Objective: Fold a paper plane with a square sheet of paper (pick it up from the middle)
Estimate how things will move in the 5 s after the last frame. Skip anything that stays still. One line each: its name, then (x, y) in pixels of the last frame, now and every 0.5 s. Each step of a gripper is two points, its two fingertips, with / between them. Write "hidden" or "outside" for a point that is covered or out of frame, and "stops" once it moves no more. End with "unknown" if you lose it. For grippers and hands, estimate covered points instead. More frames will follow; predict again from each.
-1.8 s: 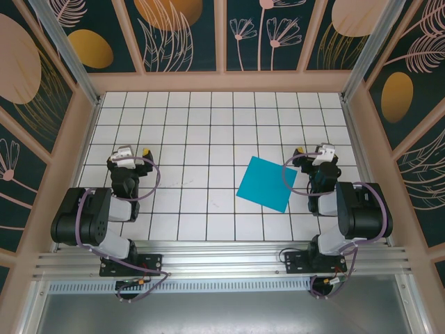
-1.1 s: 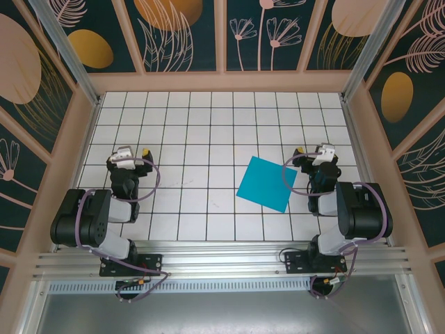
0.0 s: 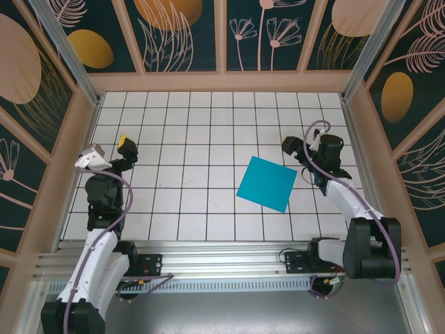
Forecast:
blue square paper sheet: (266, 184) (265, 182) (264, 181) (257, 178) (253, 176) (250, 175) (246, 173) stops
robot's left gripper: (99, 146)/(123, 136) (139, 159)/(155, 149) (147, 167)/(161, 157) (143, 166)/(158, 156) (151, 168)/(164, 158) (167, 169)/(180, 160) (169, 165)/(183, 157) (187, 168)/(202, 161) stops
robot's right gripper: (286, 141)/(302, 151) (256, 156)/(266, 163) (246, 162)/(257, 167) (228, 159)/(239, 162) (238, 167)/(252, 171) (236, 177)/(248, 179) (230, 173)/(243, 173) (235, 164)/(253, 165) (234, 166)/(253, 166) stops

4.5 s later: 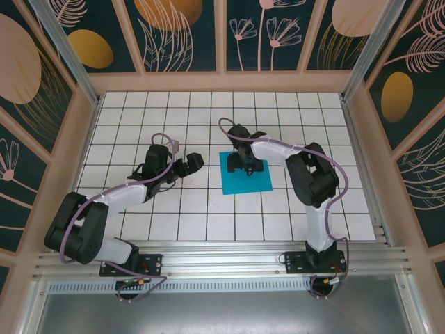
blue square paper sheet: (245, 172) (245, 170) (245, 169) (244, 169) (243, 171) (243, 172) (243, 172) (240, 169) (232, 162) (232, 162) (238, 169)
robot's right gripper: (234, 169)/(254, 169) (233, 168)/(255, 166) (233, 169)/(253, 168) (234, 169)/(252, 168) (232, 168)/(252, 167) (230, 167)/(251, 167) (231, 173)/(252, 172) (234, 172)/(249, 172) (231, 164)/(239, 165) (234, 165)/(239, 169) (240, 170)/(250, 177)

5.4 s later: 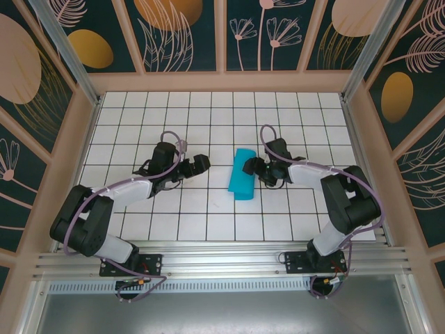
robot's left gripper: (193, 169)/(209, 163) (199, 167)/(215, 161) (201, 166)/(217, 160) (203, 165)/(220, 159) stops

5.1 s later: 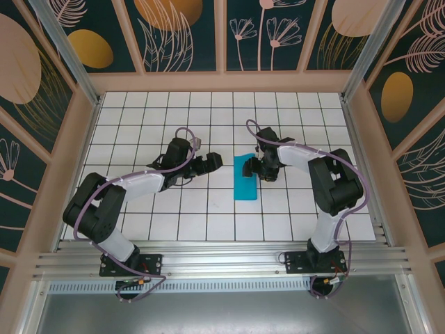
robot's left gripper: (205, 168)/(221, 162) (206, 168)/(222, 162) (229, 163)/(229, 163) (238, 170)/(238, 170) stops
robot's right gripper: (247, 177)/(263, 180) (248, 178)/(263, 180) (248, 178)/(263, 180) (248, 178)/(263, 180) (248, 178)/(263, 181) (246, 177)/(263, 179) (256, 167)/(260, 168) (251, 172)/(252, 172) (256, 180)/(257, 181) (255, 178)/(256, 179) (255, 186)/(256, 187)

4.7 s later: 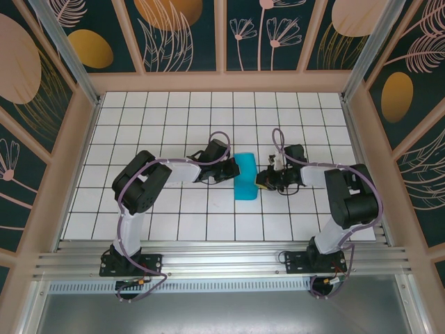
robot's right gripper: (254, 182)/(256, 183) (254, 186)/(256, 187) (253, 192)/(255, 193) (251, 192)/(253, 192) (253, 196)/(254, 197) (254, 196)/(255, 197) (254, 169)/(255, 170) (255, 174)/(257, 175) (253, 163)/(254, 164) stops

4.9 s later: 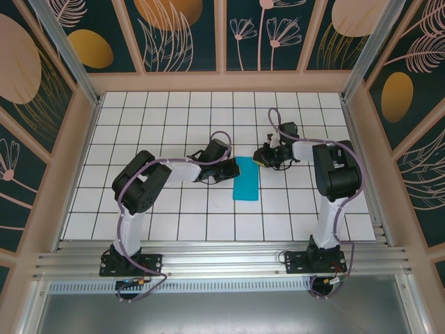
robot's right gripper: (253, 159)/(255, 161) (253, 156)/(255, 157) (253, 156)/(255, 158) (254, 154)/(256, 155) (253, 164)/(255, 165) (252, 174)/(254, 175) (252, 178)/(254, 179) (253, 183)/(255, 185) (251, 197)/(254, 198) (256, 189)/(261, 191) (256, 180)/(260, 182)

